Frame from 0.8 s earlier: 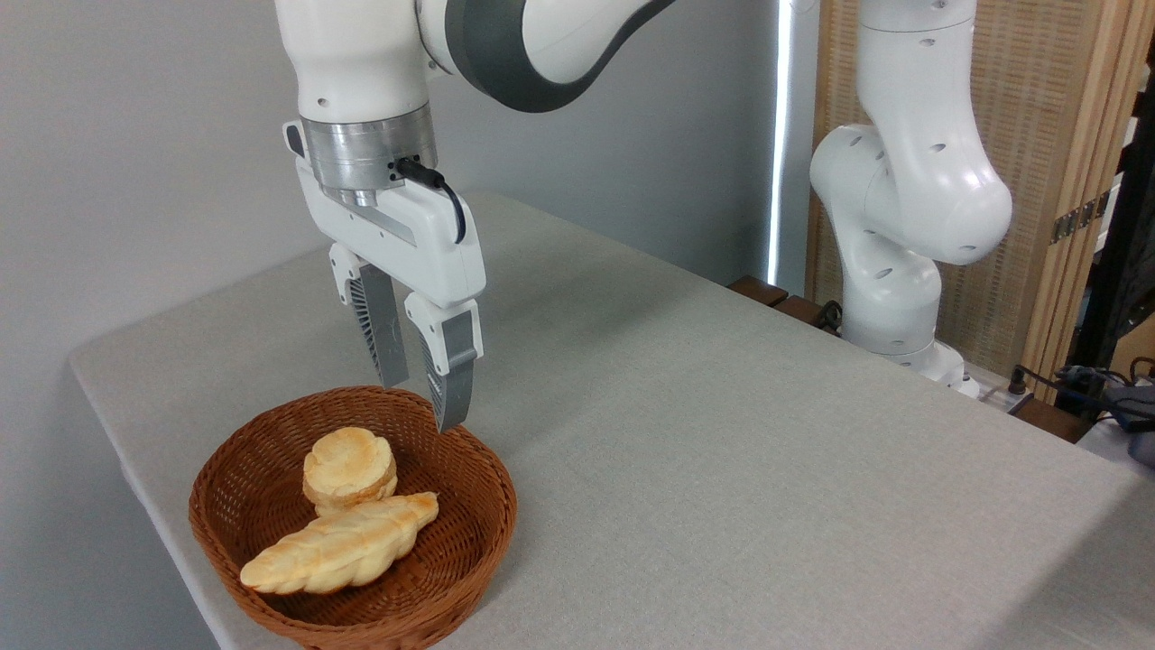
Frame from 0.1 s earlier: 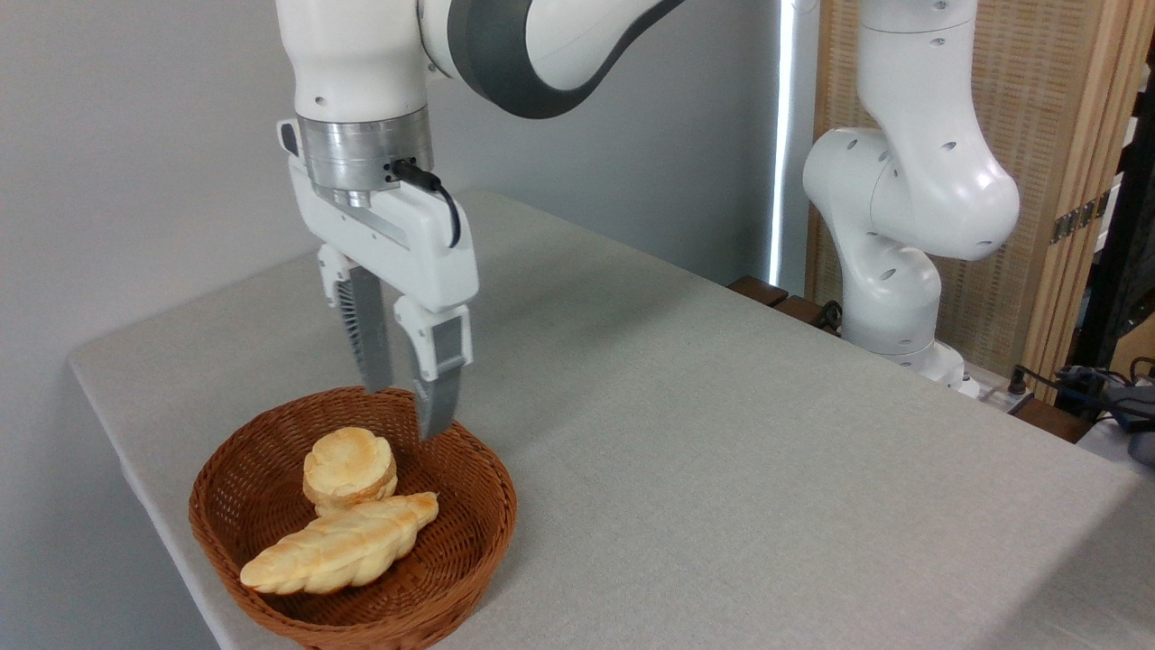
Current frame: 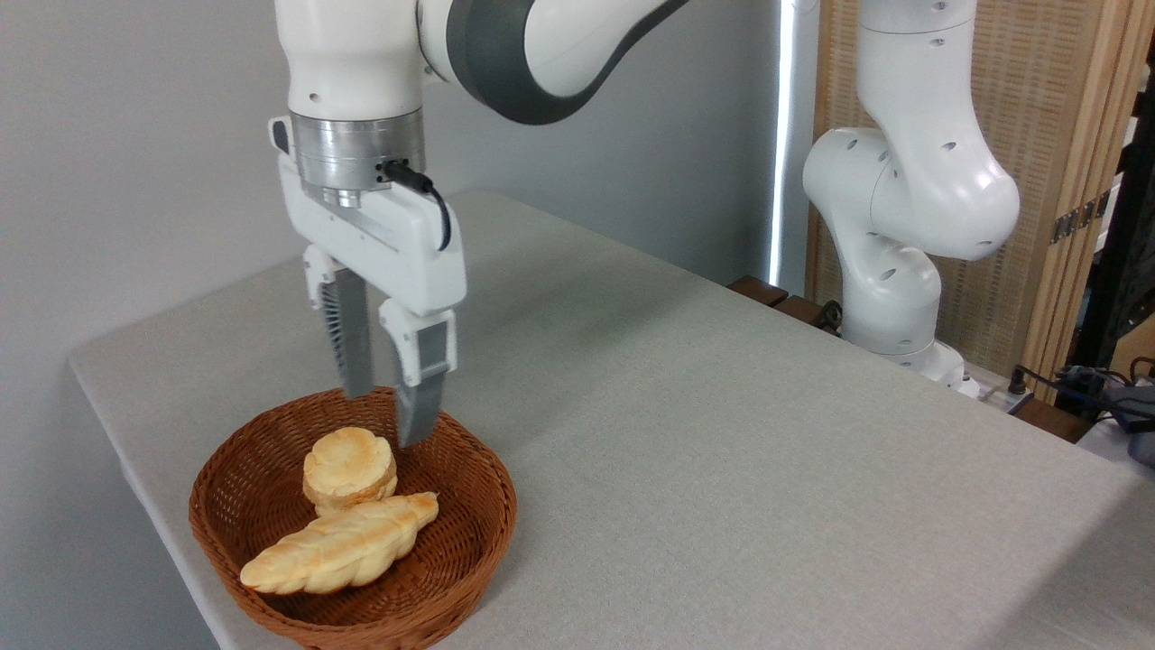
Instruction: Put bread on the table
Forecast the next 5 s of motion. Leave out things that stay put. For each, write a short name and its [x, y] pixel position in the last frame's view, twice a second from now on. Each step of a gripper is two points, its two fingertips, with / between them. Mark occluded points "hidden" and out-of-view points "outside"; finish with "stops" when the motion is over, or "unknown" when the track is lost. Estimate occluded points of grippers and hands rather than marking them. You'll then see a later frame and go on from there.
long braided bread: [341, 545] [341, 545] [341, 545] [341, 545] [341, 545] [341, 545] [339, 545] [334, 535] [346, 478] [448, 409] [521, 369]
robot gripper: [357, 395]/[410, 446] [278, 482]/[332, 540] [276, 493]/[328, 552] [274, 504]/[323, 563] [281, 522]/[322, 579] [288, 540]/[322, 595] [288, 546]/[316, 591] [283, 533]/[307, 565] [296, 469]/[320, 499] [402, 412]/[431, 438] [478, 376]/[505, 400]

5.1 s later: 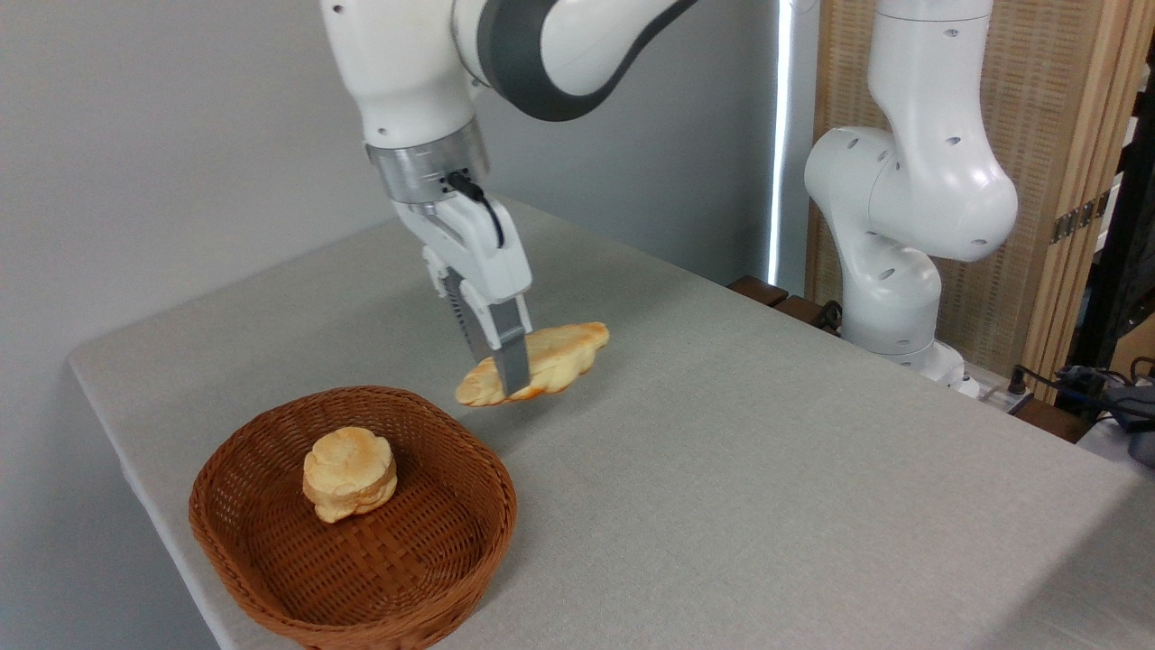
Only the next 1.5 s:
long braided bread: [534, 363] [537, 384] [539, 405] [541, 422]
robot gripper: [491, 370]/[518, 394] [482, 369]/[513, 401] [473, 369]/[509, 408] [466, 368]/[505, 413]

